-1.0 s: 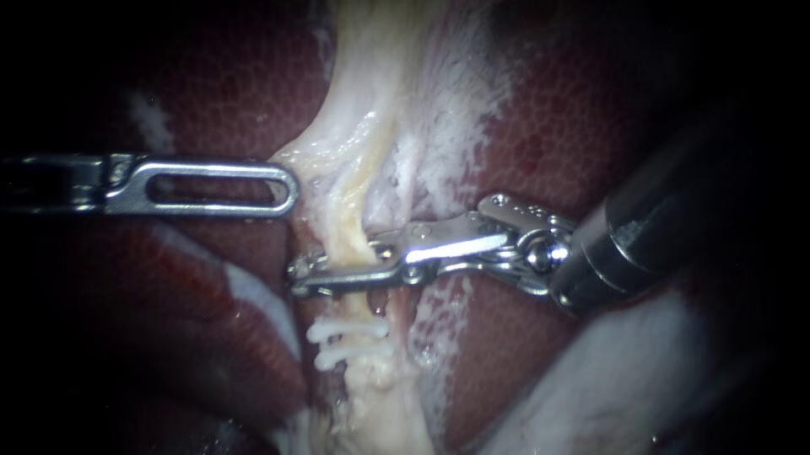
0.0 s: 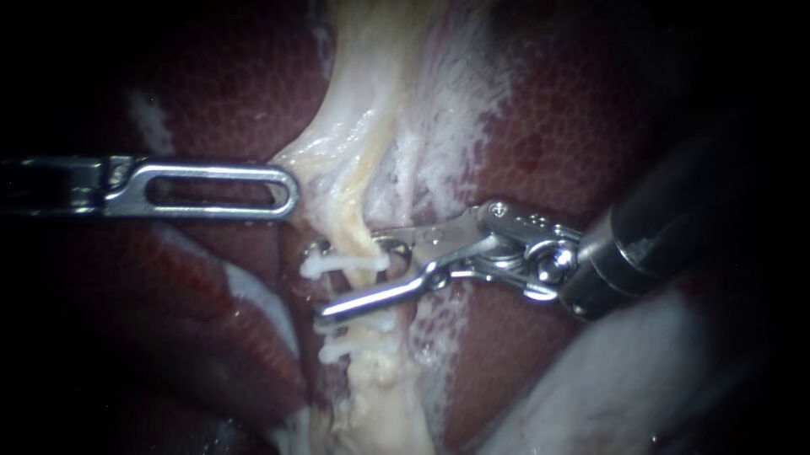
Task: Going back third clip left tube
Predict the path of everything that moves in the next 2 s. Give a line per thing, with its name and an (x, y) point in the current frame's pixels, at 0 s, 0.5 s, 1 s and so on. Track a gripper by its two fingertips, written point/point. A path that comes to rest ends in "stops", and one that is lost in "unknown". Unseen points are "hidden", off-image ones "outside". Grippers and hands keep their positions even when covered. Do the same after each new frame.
right gripper: (311, 248)/(319, 312) (318, 236)/(330, 312) (371, 227)/(385, 310) (466, 219)/(475, 305) (487, 210)/(495, 300)

